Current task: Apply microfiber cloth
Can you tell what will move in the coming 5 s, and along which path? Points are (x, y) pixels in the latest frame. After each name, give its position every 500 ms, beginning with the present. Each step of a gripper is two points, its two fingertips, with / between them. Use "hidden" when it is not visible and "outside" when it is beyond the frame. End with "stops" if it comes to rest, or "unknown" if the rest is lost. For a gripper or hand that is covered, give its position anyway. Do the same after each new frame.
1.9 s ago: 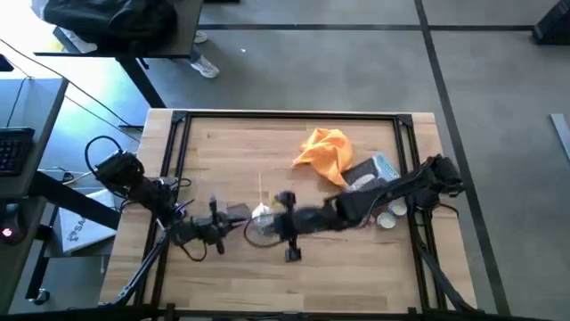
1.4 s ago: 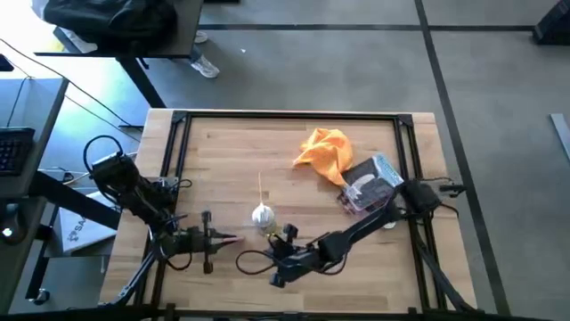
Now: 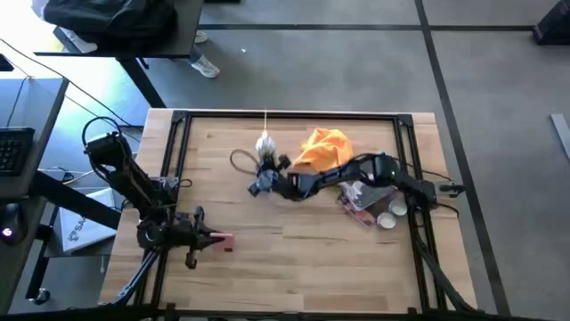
pink smartphone: (220, 242) (233, 230) (245, 219) (252, 210) (258, 201) (263, 197) (271, 201) (277, 202) (276, 196) (275, 190) (275, 187)
white spray bottle: (265, 148) (268, 144) (271, 140) (275, 138) stops
orange microfiber cloth: (326, 154) (326, 154) (326, 154) (326, 154) (325, 154) (321, 161) (300, 190) (285, 212) stops
left gripper: (224, 238)/(224, 234) (236, 222)/(235, 220) (248, 205)/(247, 207) (254, 192)/(252, 196) (259, 183)/(257, 186) (261, 180)/(260, 183) (270, 184)/(270, 188) (276, 186)/(275, 189) (274, 179)/(274, 183) (273, 173)/(272, 177) (273, 170)/(272, 173)
right gripper: (259, 159)/(273, 156) (275, 156)/(286, 159) (292, 154)/(299, 163) (312, 152)/(316, 163) (322, 151)/(329, 150) (318, 161)/(322, 163) (296, 182)/(297, 186) (280, 196)/(280, 200) stops

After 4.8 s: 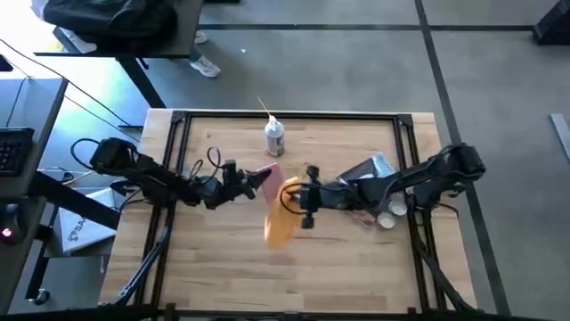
pink smartphone: (274, 186) (276, 187) (278, 188) (280, 194) (281, 202) (280, 198) (279, 194) (276, 188) (273, 187) (271, 196) (271, 199)
orange microfiber cloth: (282, 214) (281, 211) (280, 207) (283, 200) (291, 189) (291, 186) (292, 184) (291, 195) (289, 199) (286, 190) (283, 182)
left gripper: (272, 169)/(271, 173) (275, 170)/(274, 174) (278, 171)/(277, 175) (281, 177)/(280, 180) (283, 185)/(282, 189) (281, 181)/(280, 185) (279, 177)/(278, 180) (275, 170)/(274, 173) (273, 168)/(272, 171) (274, 176)/(273, 179) (272, 178)/(271, 181)
right gripper: (283, 195)/(283, 199) (280, 194)/(280, 197) (277, 193)/(277, 196) (279, 187)/(279, 191) (286, 179)/(286, 182) (285, 181)/(285, 185) (284, 183)/(284, 187) (284, 196)/(284, 199) (282, 199)/(282, 203) (278, 186)/(278, 189) (277, 176)/(277, 180)

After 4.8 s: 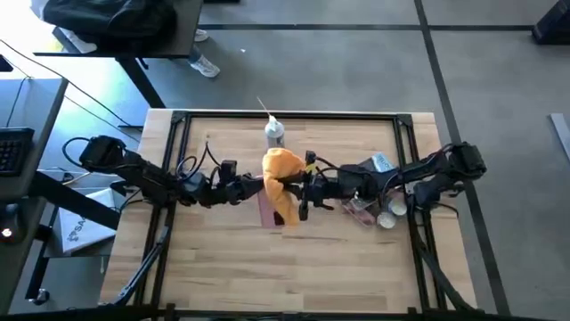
pink smartphone: (271, 202) (270, 194) (270, 187) (270, 180) (272, 172) (272, 163) (280, 166) (282, 167) (271, 160) (266, 161) (276, 167)
orange microfiber cloth: (283, 184) (283, 180) (282, 175) (281, 171) (281, 180) (281, 181) (284, 177) (286, 179) (291, 187) (291, 182) (289, 179)
left gripper: (273, 181)/(272, 185) (270, 173)/(270, 177) (268, 165)/(268, 169) (265, 157)/(266, 160) (268, 151)/(268, 154) (265, 144)/(266, 147) (275, 147)/(275, 150) (278, 147)/(278, 150) (265, 139)/(265, 142) (261, 141)/(261, 144) (273, 146)/(273, 150)
right gripper: (277, 178)/(277, 182) (278, 173)/(278, 176) (279, 167)/(278, 171) (280, 161)/(279, 165) (274, 180)/(274, 184) (276, 181)/(275, 185) (277, 173)/(276, 177) (278, 178)/(278, 181) (286, 187)/(285, 190) (293, 175)/(291, 179) (284, 173)/(283, 177)

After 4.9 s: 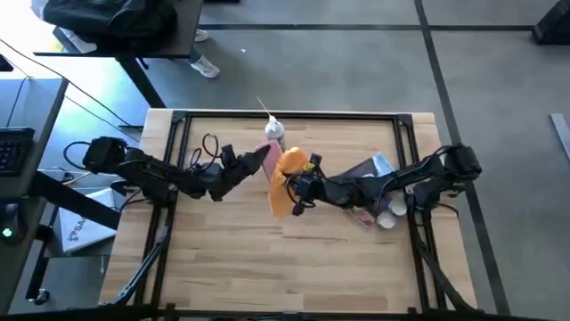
pink smartphone: (274, 165) (282, 173) (283, 170) (288, 166) (292, 163) (298, 169) (298, 169) (271, 171) (262, 178) (258, 194) (261, 206)
orange microfiber cloth: (289, 180) (289, 173) (288, 175) (288, 177) (291, 177) (298, 181) (315, 195) (302, 207) (275, 215) (266, 201) (287, 174)
left gripper: (271, 144)/(271, 148) (281, 153)/(281, 157) (281, 150)/(281, 153) (285, 145)/(285, 149) (289, 143)/(289, 146) (294, 149)/(294, 153) (293, 149)/(293, 152) (265, 152)/(264, 155) (255, 161)/(255, 165) (255, 180)/(256, 184) (266, 214)/(264, 216)
right gripper: (284, 176)/(283, 179) (283, 163)/(282, 167) (282, 166)/(281, 169) (283, 170)/(283, 173) (284, 173)/(284, 177) (287, 177)/(287, 180) (303, 191)/(302, 195) (311, 195)/(309, 199) (283, 198)/(281, 202) (275, 181)/(274, 185) (294, 168)/(294, 172)

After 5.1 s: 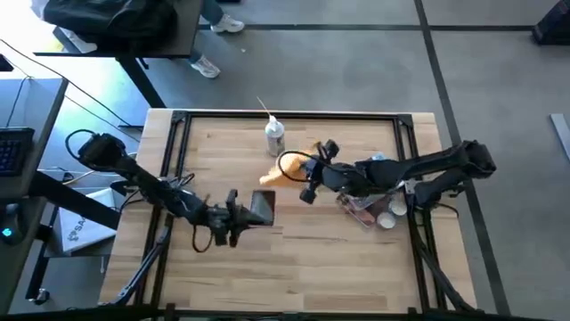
pink smartphone: (262, 208) (272, 207) (275, 212) (276, 216) (279, 217) (280, 218) (280, 218) (281, 219) (280, 220) (279, 220) (277, 211)
orange microfiber cloth: (292, 169) (284, 200) (283, 213) (284, 218) (285, 221) (286, 226) (282, 210) (281, 190) (277, 177) (278, 191) (273, 196)
left gripper: (268, 221)/(266, 223) (283, 227)/(280, 228) (283, 233)/(281, 234) (283, 236)/(281, 237) (285, 238)/(284, 239) (287, 239)/(285, 240) (287, 238)/(286, 239) (288, 237)/(286, 238) (287, 238)/(286, 239) (286, 239)/(284, 240) (286, 229)/(284, 231)
right gripper: (299, 166)/(298, 169) (282, 199)/(283, 202) (278, 213)/(279, 217) (278, 220)/(279, 223) (279, 221)/(280, 224) (279, 225)/(280, 229) (273, 210)/(274, 214) (275, 190)/(275, 194) (286, 177)/(286, 181) (281, 198)/(282, 201) (277, 210)/(278, 214)

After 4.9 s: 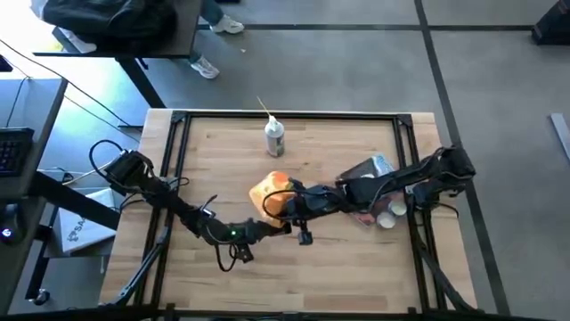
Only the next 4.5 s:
pink smartphone: (278, 212) (275, 207) (275, 209) (274, 212) (274, 212) (276, 207) (274, 200) (273, 198) (273, 199) (275, 204)
orange microfiber cloth: (273, 197) (273, 191) (275, 184) (277, 177) (279, 181) (281, 196) (290, 213) (313, 253) (309, 230) (321, 219)
left gripper: (286, 230)/(284, 232) (284, 225)/(282, 226) (283, 228)/(281, 230) (282, 232)/(280, 234) (281, 233)/(280, 235) (283, 225)/(281, 227) (281, 218)/(280, 221) stops
right gripper: (278, 210)/(279, 214) (274, 210)/(275, 213) (278, 192)/(278, 195) (282, 174)/(282, 177) (285, 185)/(285, 189) (291, 210)/(292, 213) (297, 226)/(300, 229) (312, 243)/(316, 245) (312, 224)/(313, 227) (324, 210)/(326, 216)

